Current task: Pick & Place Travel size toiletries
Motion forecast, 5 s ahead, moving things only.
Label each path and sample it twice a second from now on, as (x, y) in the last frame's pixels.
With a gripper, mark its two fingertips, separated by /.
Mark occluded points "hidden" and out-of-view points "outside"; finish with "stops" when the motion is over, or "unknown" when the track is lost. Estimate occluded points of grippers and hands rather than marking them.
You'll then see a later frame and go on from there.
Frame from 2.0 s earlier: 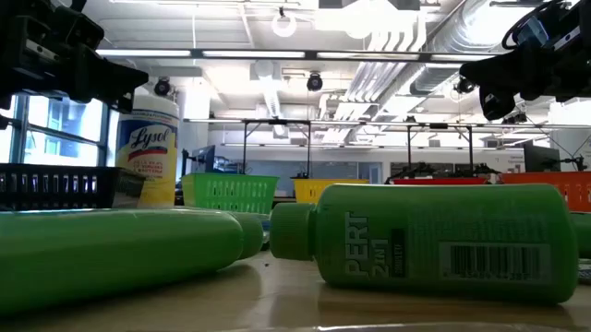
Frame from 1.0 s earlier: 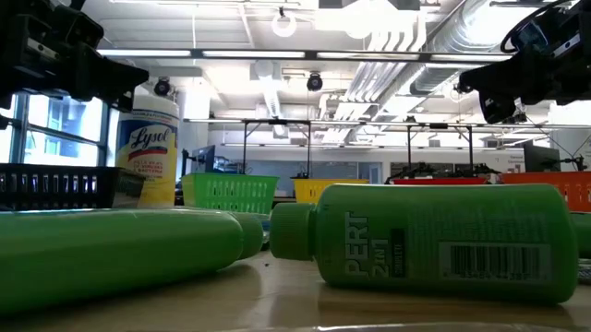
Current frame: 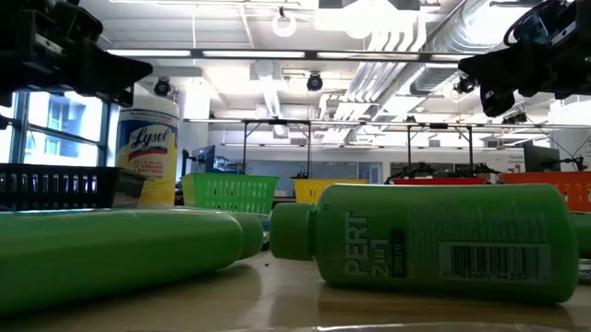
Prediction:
robot's left gripper: (150, 78)/(150, 78) (156, 83)/(156, 83) (157, 85)/(157, 85) (157, 84)/(157, 84) (158, 84)/(158, 84) (159, 85)/(159, 85) (160, 85)/(160, 85) (160, 80)/(160, 80) stops
robot's right gripper: (461, 65)/(461, 65) (461, 64)/(461, 64) (461, 64)/(461, 65) (461, 68)/(461, 68) (466, 35)/(466, 35) outside (443, 28)/(443, 28) (494, 76)/(485, 107) (463, 75)/(480, 110) (451, 80)/(475, 112) (497, 146)/(519, 165)

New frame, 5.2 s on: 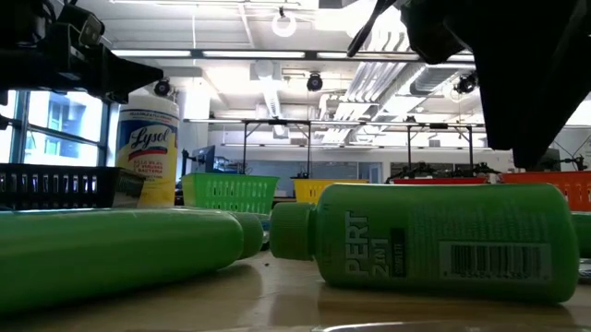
small green shampoo bottle: (534, 234) (534, 234) (534, 234) (535, 233) (537, 231) (436, 98) (435, 2) (430, 26) (441, 63) (422, 74) (366, 89)
robot's right gripper: (497, 145)/(520, 164) (523, 195)/(544, 201) (494, 195)/(514, 198) (512, 227)/(532, 223) (516, 225)/(522, 224) (421, 82)/(427, 93) outside (431, 23)/(426, 37) (450, 75)/(444, 86) (421, 44)/(419, 56) (352, 90)/(358, 100)

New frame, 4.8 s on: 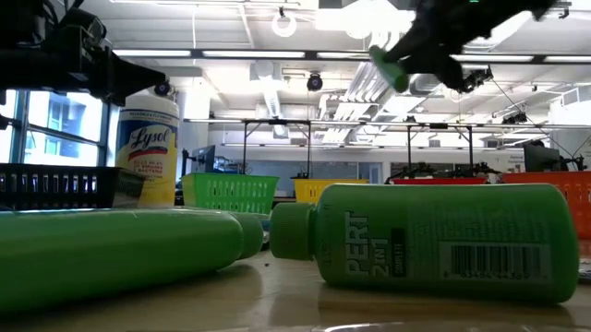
small green shampoo bottle: (390, 69) (330, 119) (327, 162) (332, 178) hidden hidden hidden hidden hidden hidden hidden
robot's left gripper: (162, 83)/(162, 83) (162, 82)/(162, 82) (162, 82)/(162, 82) (162, 82)/(162, 82) (162, 81)/(162, 81) (162, 85)/(162, 85) (162, 84)/(162, 84) (161, 93)/(161, 93) stops
robot's right gripper: (381, 63)/(385, 73) (321, 114)/(328, 124) (318, 159)/(328, 166) (321, 171)/(331, 177) (318, 188)/(330, 194) (313, 179)/(331, 191) outside outside (455, 24)/(455, 24) (456, 47)/(456, 47) (460, 39)/(460, 39)

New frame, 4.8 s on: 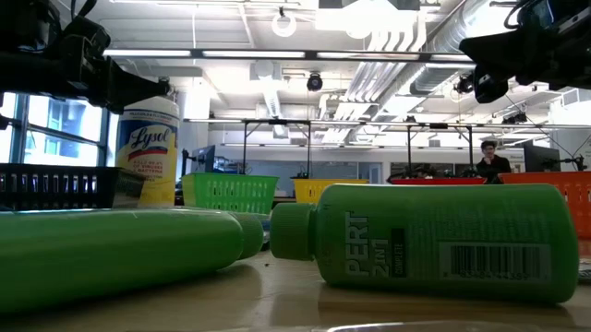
robot's left gripper: (161, 95)/(161, 95) (161, 95)/(161, 95) (161, 95)/(161, 95) (161, 95)/(161, 95) (161, 95)/(161, 95) (161, 93)/(161, 93) (160, 77)/(160, 77) (186, 30)/(186, 30) (238, 87)/(233, 85) (225, 175)/(207, 175) (212, 218)/(193, 225)

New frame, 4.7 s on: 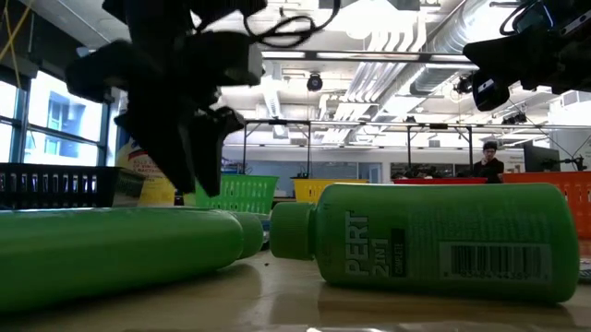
teal toothbrush in clear wrapper: (222, 226) (215, 220) (208, 215) (200, 192) (187, 101) (170, 31) (149, 46) (151, 53) (172, 26) (210, 74) (247, 122)
robot's left gripper: (216, 194)/(196, 196) (210, 226)/(191, 234) (208, 227)/(202, 230) (194, 195)/(192, 195) (199, 69)/(198, 68) (165, 46)/(164, 45) (146, 80)/(145, 79) (146, 88)/(145, 88) (177, 27)/(176, 26) (233, 70)/(232, 70) (242, 138)/(241, 138)

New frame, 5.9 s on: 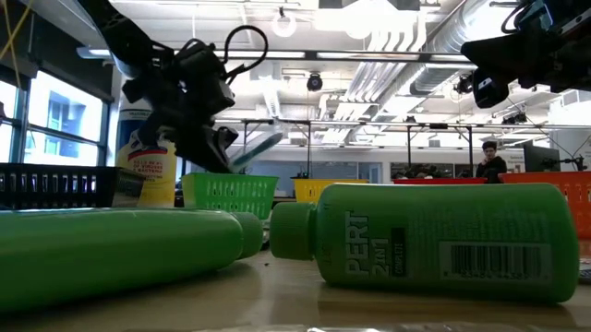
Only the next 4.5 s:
teal toothbrush in clear wrapper: (244, 160) (240, 170) (248, 183) stops
green plastic basket: (230, 196) (230, 196) (220, 196) stops
robot's left gripper: (227, 175)/(226, 175) (221, 183)/(220, 184) (220, 194)/(213, 195) (229, 177)/(215, 175) (257, 87)/(238, 72) (219, 13)/(218, 12) (169, 48)/(169, 48) (158, 88)/(158, 88) stops
robot's right gripper: (463, 49)/(463, 50) (463, 50)/(463, 50) (463, 49)/(463, 49) (463, 48)/(463, 48) (465, 57)/(465, 58) (462, 64)/(462, 64) (460, 64)/(460, 64) (454, 66)/(454, 66) (454, 62)/(454, 62) (453, 61)/(453, 61)

